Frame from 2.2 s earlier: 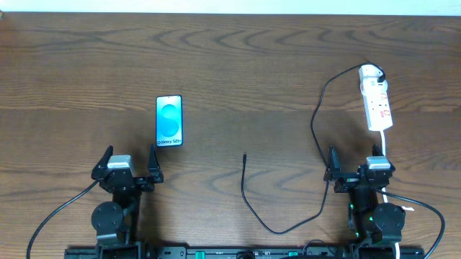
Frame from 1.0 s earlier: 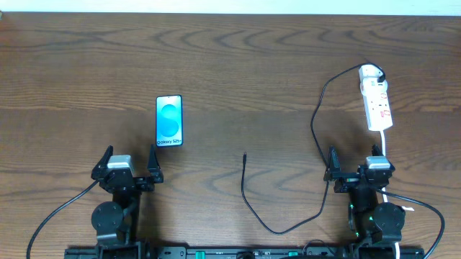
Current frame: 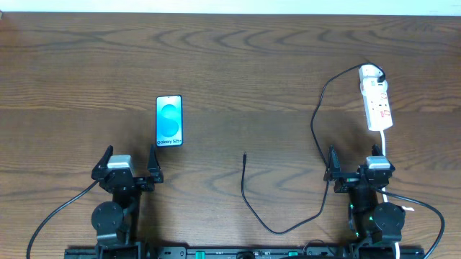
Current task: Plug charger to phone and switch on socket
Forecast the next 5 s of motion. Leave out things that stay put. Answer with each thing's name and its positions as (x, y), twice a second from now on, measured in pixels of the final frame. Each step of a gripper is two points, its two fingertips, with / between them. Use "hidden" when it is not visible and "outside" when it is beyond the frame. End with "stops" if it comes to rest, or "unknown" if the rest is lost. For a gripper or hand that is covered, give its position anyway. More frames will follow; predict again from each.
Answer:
robot's left gripper: (112, 150)/(153, 149) (112, 150)/(153, 149) (112, 150)/(153, 149) (112, 150)/(153, 149) (111, 145)/(152, 144) (104, 122)/(147, 121) (99, 101)/(143, 101) (95, 80)/(139, 80) (110, 78)/(151, 79) (125, 86)/(163, 88) (142, 88)/(167, 89)

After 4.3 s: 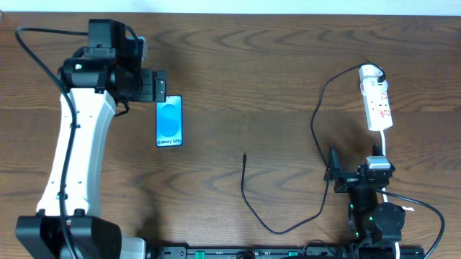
robot's left gripper: (125, 86)/(163, 88) (128, 88)/(166, 90) (140, 92)/(176, 93) (148, 104)/(183, 105) (147, 108)/(181, 107) (149, 118)/(182, 117) (150, 125)/(182, 123) (146, 123)/(178, 120) stops

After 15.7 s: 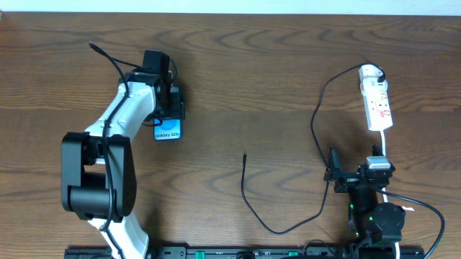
blue-screen smartphone: (167, 114) (170, 108) (177, 104) (190, 99) (198, 89) (201, 79) (195, 76) stops
robot's left gripper: (153, 114)/(177, 112) (152, 108)/(176, 107) (166, 104)/(189, 102) (184, 104)/(204, 97) (192, 91)/(202, 75) (198, 86)/(203, 65) (194, 85)/(194, 59) stops

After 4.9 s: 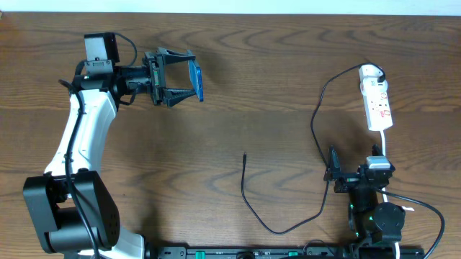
blue-screen smartphone: (195, 76) (195, 76) (195, 76) (194, 76) (194, 76) (192, 75) (192, 74) (192, 71) (191, 64) (189, 57) (189, 54)
robot's left gripper: (195, 86)/(194, 58) (195, 86)/(194, 59) (195, 86)/(194, 59) (195, 86)/(194, 59) (192, 85)/(193, 59) (190, 84)/(192, 59) (186, 82)/(190, 60) (188, 83)/(195, 61) (186, 71)/(192, 50) (185, 63)/(190, 41) (184, 62)/(189, 40)
robot's right gripper: (333, 149)/(374, 147) (333, 149)/(374, 147) (333, 149)/(374, 147) (333, 149)/(374, 147) (333, 149)/(374, 147) (333, 149)/(374, 147) (333, 149)/(374, 147) (333, 149)/(374, 147) (334, 149)/(374, 147) (327, 149)/(365, 143) (328, 129)/(366, 118)

